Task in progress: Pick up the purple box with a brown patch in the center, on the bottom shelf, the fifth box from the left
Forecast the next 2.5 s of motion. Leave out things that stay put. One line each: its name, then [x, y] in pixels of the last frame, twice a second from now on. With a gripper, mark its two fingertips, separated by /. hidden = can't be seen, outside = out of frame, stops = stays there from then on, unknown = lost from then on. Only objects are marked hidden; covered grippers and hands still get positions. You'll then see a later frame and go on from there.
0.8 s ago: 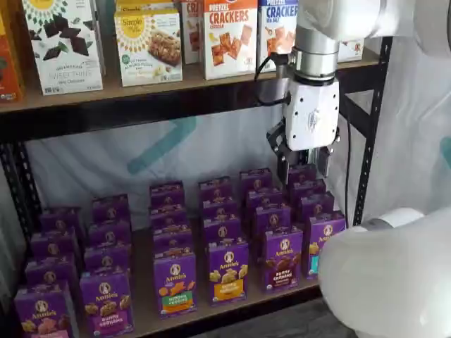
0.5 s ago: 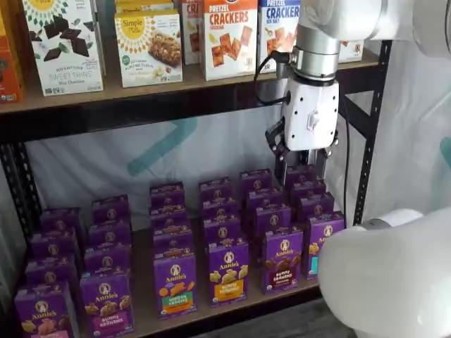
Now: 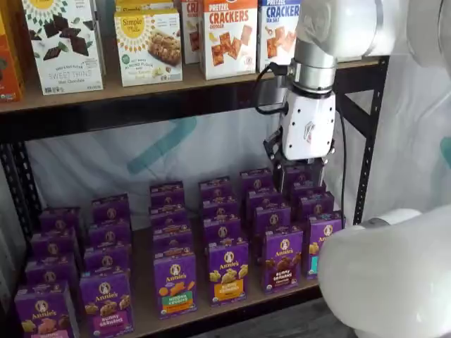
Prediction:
robot gripper: [280, 192]/[319, 186] [278, 208]/[317, 199] [276, 223]/[312, 215] [273, 240]/[307, 233] [271, 252]/[302, 244] [270, 254]/[300, 246]

